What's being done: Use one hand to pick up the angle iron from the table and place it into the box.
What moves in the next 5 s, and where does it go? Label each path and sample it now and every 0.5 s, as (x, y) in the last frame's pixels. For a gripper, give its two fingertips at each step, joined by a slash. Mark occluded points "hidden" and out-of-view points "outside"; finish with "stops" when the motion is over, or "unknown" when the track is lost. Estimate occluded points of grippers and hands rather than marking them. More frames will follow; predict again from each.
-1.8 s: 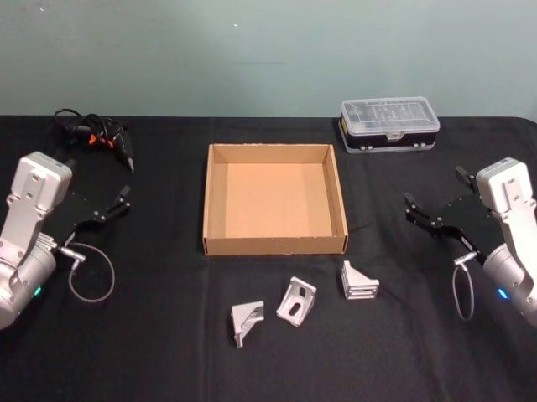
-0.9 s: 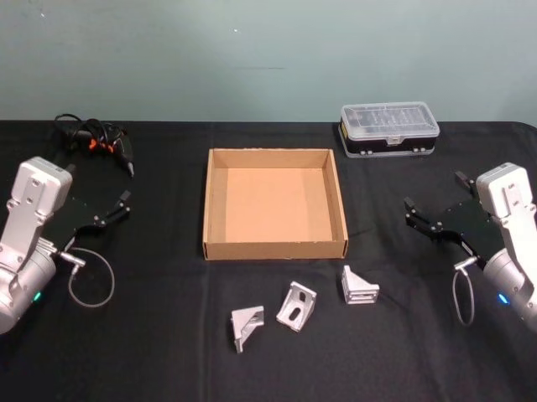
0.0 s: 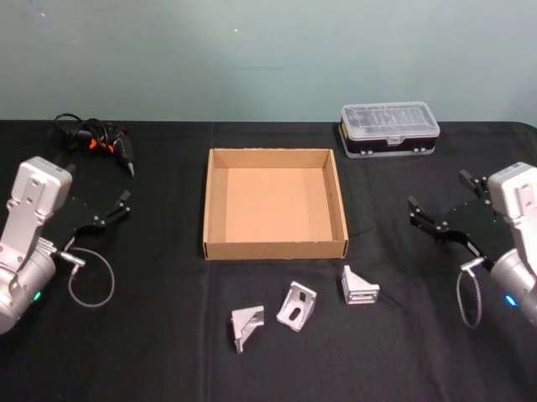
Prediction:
silver angle bracket: (359, 284) (359, 284) (359, 284) (359, 284) (359, 284) (359, 284) (359, 284) (359, 284) (359, 282) (360, 278) (363, 248)
robot's right gripper: (414, 198)/(463, 173) (407, 234)/(447, 196) (402, 319)/(417, 265) (385, 335)/(392, 282) (374, 321)/(381, 270) (368, 317)/(376, 269) (361, 314)/(370, 267) (361, 310)/(369, 269) (364, 299)/(367, 279) (368, 291)/(369, 287) (370, 273)/(371, 269)

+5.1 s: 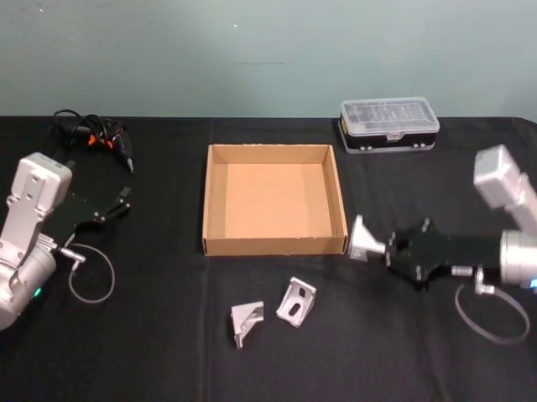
silver angle bracket: (364, 240) (340, 183) (307, 173) (297, 178) (291, 184) (293, 193) (294, 195) (294, 195) (297, 188) stops
robot's right gripper: (371, 254)/(373, 250) (347, 193)/(349, 189) (314, 181)/(315, 178) (295, 183)/(297, 180) (296, 194)/(297, 191) (297, 203)/(299, 200) (299, 206)/(300, 203) (297, 208)/(299, 205) (299, 197)/(301, 194) (300, 197)/(302, 194) (301, 201)/(304, 198)

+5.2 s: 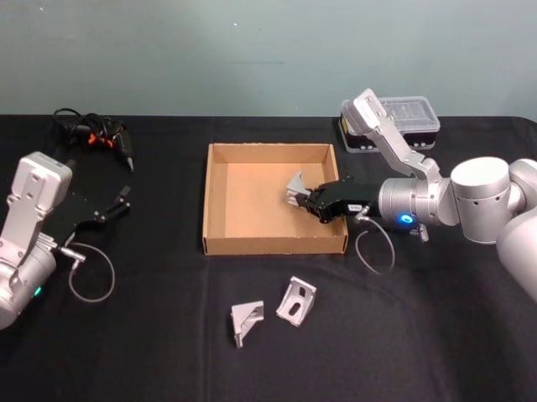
silver angle bracket: (298, 190) (290, 194) (282, 199) stops
silver angle bracket: (296, 303) (296, 303) (296, 303) (296, 303) (296, 303) (296, 303) (296, 303) (296, 303) (297, 302) (298, 301) (301, 287)
robot's right gripper: (300, 201)/(303, 198) (292, 207)/(306, 192) (287, 213)/(312, 186) (293, 215)/(318, 184) (305, 270)/(327, 237) (305, 313)/(322, 269) (294, 308)/(312, 266) (293, 308)/(311, 266) (295, 301)/(307, 272) (301, 290)/(304, 281) (305, 281)/(307, 278)

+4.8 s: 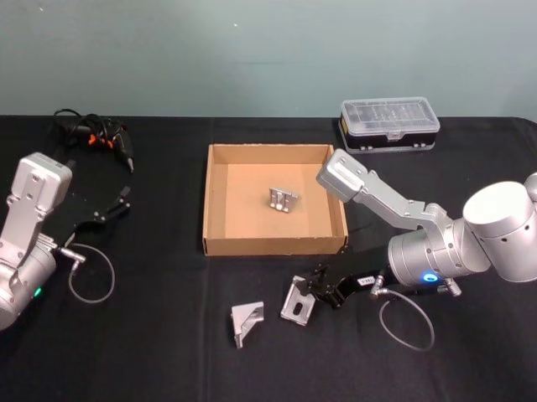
silver angle bracket: (299, 301) (304, 265) (318, 209) (312, 188) (309, 180) (307, 183) (308, 187) (308, 189) stops
robot's right gripper: (303, 287)/(304, 284) (311, 247)/(313, 244) (328, 195)/(331, 192) (325, 168)/(328, 165) (315, 171)/(318, 169) (316, 174)/(319, 171) (309, 178)/(322, 167) (301, 184)/(329, 161) (299, 185)/(332, 157) (301, 197)/(333, 165) (288, 239)/(315, 196)

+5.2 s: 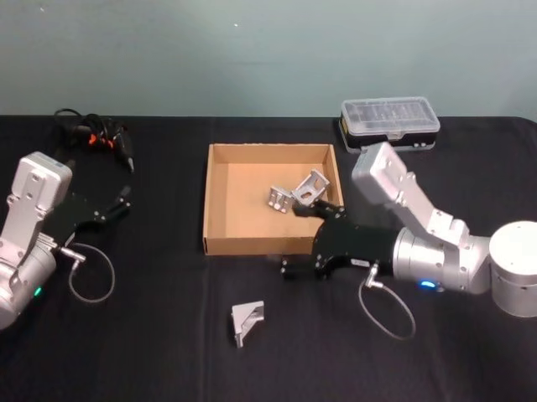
silver angle bracket: (246, 322) (246, 322) (246, 322) (246, 322) (246, 322) (246, 322) (246, 322) (245, 320) (244, 317) (239, 314) (239, 312)
robot's right gripper: (273, 262)/(296, 213) (268, 300)/(284, 248) (266, 320)/(278, 267) (260, 323)/(272, 270) (254, 326)/(266, 273) (249, 329)/(260, 277) (249, 331)/(260, 279) (249, 328)/(259, 280) (252, 315)/(257, 291) (256, 305)/(257, 300) (257, 305)/(257, 301)

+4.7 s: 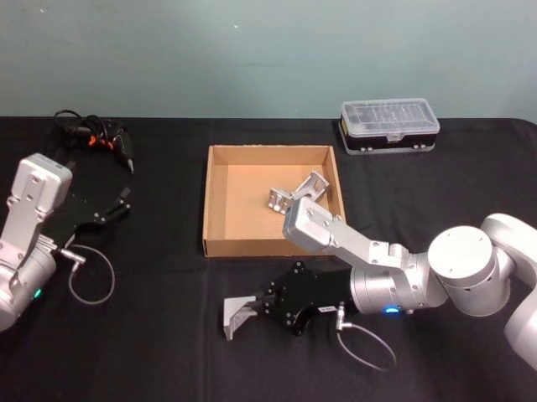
silver angle bracket: (238, 314) (239, 310) (245, 251) (250, 199) (253, 195) (251, 200) (244, 210) (237, 220) (234, 221) stops
robot's right gripper: (257, 305)/(257, 301) (257, 300)/(258, 296) (263, 246)/(264, 242) (271, 190)/(272, 187) (272, 194)/(274, 191) (268, 199)/(269, 197) (266, 201)/(270, 194) (259, 209)/(273, 187) (256, 216)/(279, 179) (281, 203)/(311, 167) (334, 200)/(378, 173)

